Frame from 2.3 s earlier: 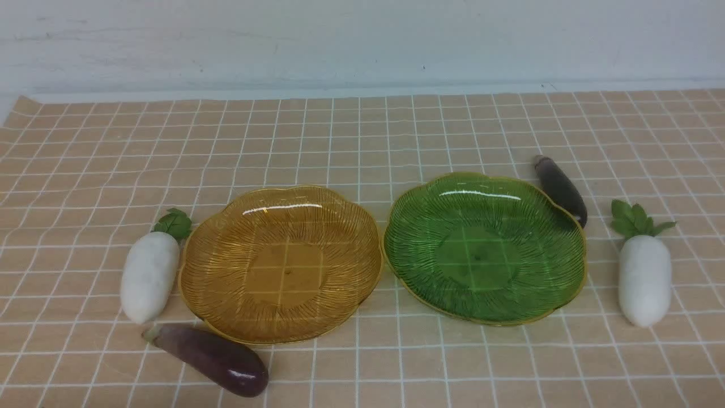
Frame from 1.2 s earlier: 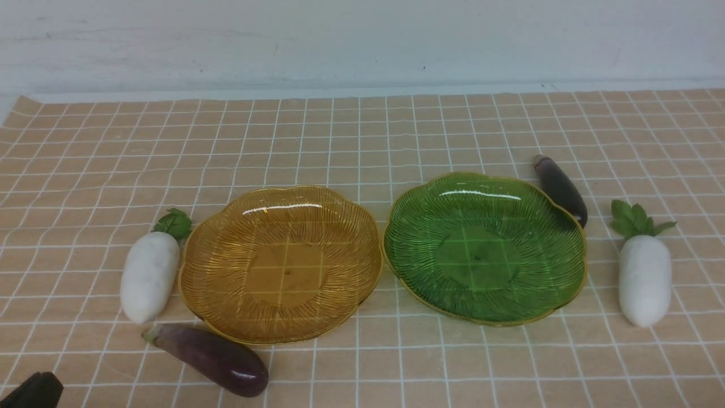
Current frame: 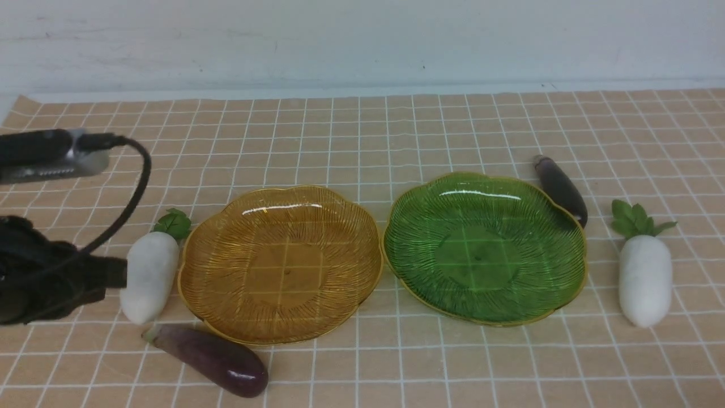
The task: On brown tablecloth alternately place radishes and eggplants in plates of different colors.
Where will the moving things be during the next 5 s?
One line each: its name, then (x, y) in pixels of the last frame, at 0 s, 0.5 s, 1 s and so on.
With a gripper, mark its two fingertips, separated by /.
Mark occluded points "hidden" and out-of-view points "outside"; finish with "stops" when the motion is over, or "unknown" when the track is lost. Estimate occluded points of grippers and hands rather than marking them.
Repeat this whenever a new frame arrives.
white radish with green leaves: (153, 270) (153, 270) (152, 270) (150, 271) (168, 229) (235, 218) (274, 248) (278, 254) (274, 253) (271, 253) (268, 253)
white radish with green leaves: (643, 269) (643, 269) (643, 269) (643, 269) (643, 269) (643, 269) (643, 269) (579, 244) (470, 202) (379, 214) (314, 252)
robot's left gripper: (104, 291)/(104, 291) (116, 252)/(116, 252) (126, 246)/(169, 242) (138, 270)/(176, 265) (220, 187)/(252, 183) (257, 235)/(304, 233) (259, 212)/(264, 212) (130, 211)/(130, 211) (115, 309)/(115, 309) (114, 318)/(115, 318) (108, 338)/(144, 322)
robot's right gripper: outside outside outside outside outside (686, 245)/outside (632, 265)/(679, 277) (564, 178)/(605, 195) (321, 221)/(359, 231) (299, 223)/(346, 238) (395, 204)/(429, 205)

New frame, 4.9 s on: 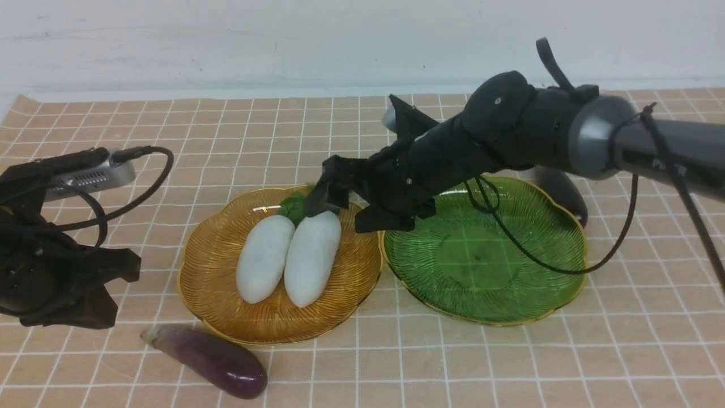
purple eggplant: (212, 358) (212, 358) (212, 358) (208, 363) (117, 392) (38, 400) hidden (8, 398) hidden hidden hidden
robot's left gripper: (108, 333)/(135, 323) (121, 338)/(161, 313) (134, 342)/(171, 316) (140, 351)/(173, 330) (126, 327)/(126, 327) (31, 298)/(32, 298) outside outside outside/(45, 404) outside/(67, 407) outside
robot's right gripper: (365, 222)/(402, 227) (532, 78)/(547, 75) (609, 26)/(618, 24) (599, 30)/(608, 28) (599, 30)/(607, 29) (599, 30)/(607, 29) (597, 33)/(605, 31) (597, 33)/(604, 31) (597, 34)/(604, 31) (588, 34)/(596, 31) (574, 33)/(581, 32)

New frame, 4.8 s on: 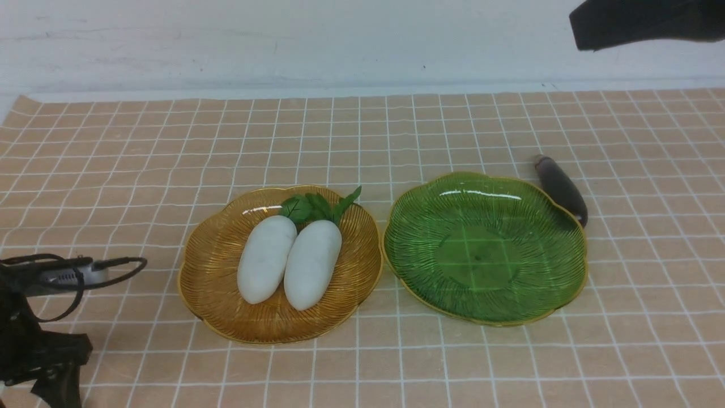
purple eggplant: hidden hidden hidden (411, 219) (437, 231) (479, 252) (514, 278) (513, 277) (511, 275) (506, 271) (514, 274)
dark purple eggplant: (562, 193) (562, 193) (562, 193) (562, 193) (562, 193) (562, 193) (564, 180) (572, 109) (486, 173) (434, 248) (472, 267)
robot's left gripper: outside outside (141, 325)/(163, 325) (401, 180)/(420, 179) (446, 202)/(483, 199) (456, 121)/(461, 120) (442, 109)/(442, 109) (325, 160)/(325, 160) (239, 247)/(239, 247) (116, 311)/(116, 311) (86, 310)/(86, 310)
robot's right gripper: (578, 34)/(585, 32) (574, 33)/(581, 32) (721, 2)/outside (713, 69)/(721, 69) (605, 139)/(634, 145) (530, 181)/(558, 184) (578, 55)/(604, 60) (449, 174)/(473, 178) (448, 165)/(477, 171) outside outside

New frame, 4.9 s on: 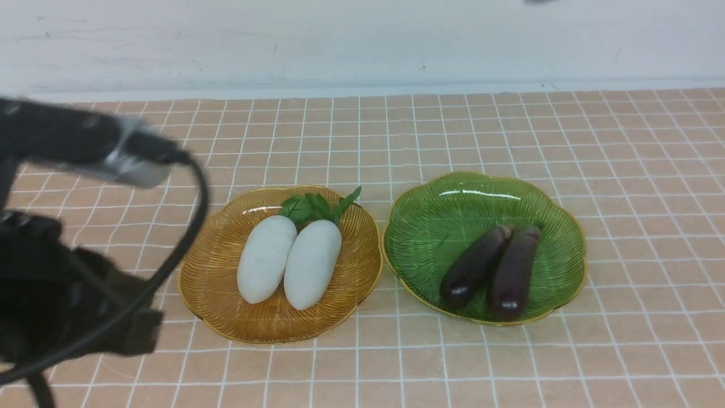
robot's left gripper: (86, 311)/(86, 311) (84, 309)/(84, 309) outside outside outside outside outside stops

